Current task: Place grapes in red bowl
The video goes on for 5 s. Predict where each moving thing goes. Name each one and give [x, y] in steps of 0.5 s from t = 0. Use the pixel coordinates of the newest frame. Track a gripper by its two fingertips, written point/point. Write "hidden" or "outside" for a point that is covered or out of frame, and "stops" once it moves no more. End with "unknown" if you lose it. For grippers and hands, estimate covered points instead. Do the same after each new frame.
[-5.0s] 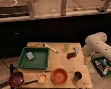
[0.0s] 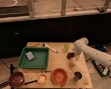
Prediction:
bunch of red grapes: [71, 55] [71, 55] [72, 54] [72, 54] [72, 53] [72, 53] [72, 52] [73, 52] [73, 51] [73, 51] [73, 50]
robot's right gripper: [77, 61]/[73, 51] [76, 61]/[72, 52] [76, 61]/[72, 52] [75, 61]/[72, 52] [74, 60]/[71, 53] [74, 60]/[72, 53] [74, 58]/[72, 55] [74, 57]/[73, 55] [75, 55]/[75, 54] [76, 53]/[75, 52] [76, 51]/[76, 51]

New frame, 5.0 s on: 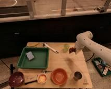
bunch of red grapes: [73, 50] [71, 50] [69, 50] [67, 49] [65, 49] [64, 48] [62, 48] [60, 48] [58, 47] [56, 47] [54, 47]
robot's right gripper: [76, 51]/[76, 51] [76, 50]/[76, 49] [75, 49]/[75, 48] [75, 48]/[75, 47] [74, 47]/[73, 47] [73, 47]/[72, 47] [70, 47]/[70, 47] [68, 47]/[67, 47] [65, 47]/[64, 47] [61, 47]/[60, 46] [56, 46]/[55, 46]

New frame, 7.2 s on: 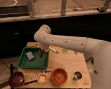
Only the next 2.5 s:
bunch of red grapes: [42, 53] [45, 60] [49, 62] [52, 65] [54, 68] [55, 70]
robot's right gripper: [45, 52]/[45, 52] [48, 59]/[48, 58] [53, 62]/[52, 61] [56, 65]/[55, 64] [58, 68]/[57, 67] [58, 71]/[57, 71]

